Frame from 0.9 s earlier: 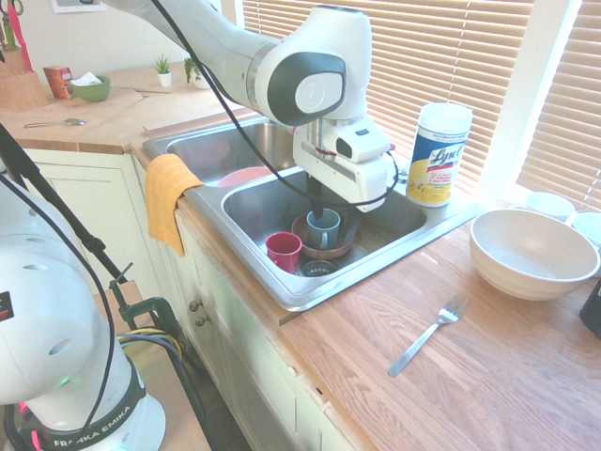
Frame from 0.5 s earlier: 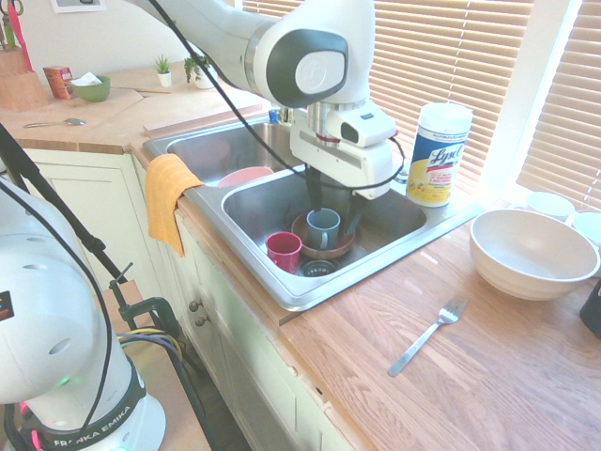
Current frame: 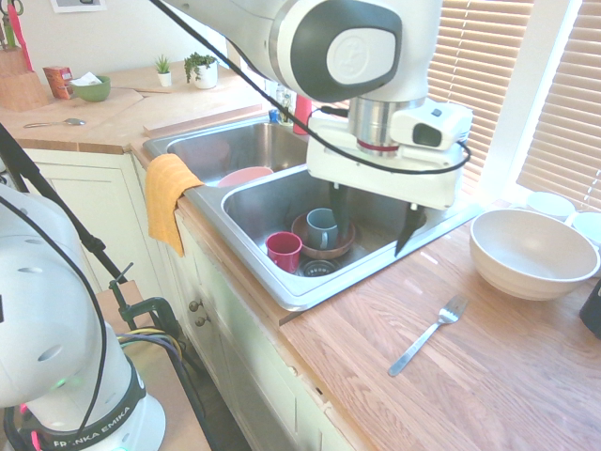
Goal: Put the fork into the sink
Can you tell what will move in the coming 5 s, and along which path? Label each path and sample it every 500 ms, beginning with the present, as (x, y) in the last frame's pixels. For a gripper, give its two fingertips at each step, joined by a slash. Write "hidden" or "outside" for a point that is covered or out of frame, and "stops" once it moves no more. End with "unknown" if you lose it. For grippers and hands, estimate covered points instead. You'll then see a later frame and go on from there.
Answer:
silver fork: (428, 335) (428, 335) (428, 335) (428, 335) (426, 335) (407, 304) (388, 274) (369, 255) (347, 258) (326, 262) (318, 267)
gripper: (400, 252)/(351, 236) (449, 331)/(397, 308) (450, 332)/(403, 303) (446, 337)/(401, 308) (446, 330)/(416, 311) (445, 331)/(429, 321) (436, 307)/(435, 307) (360, 215)/(360, 215) (333, 211)/(333, 211) (322, 247)/(322, 247) (318, 271)/(318, 271)

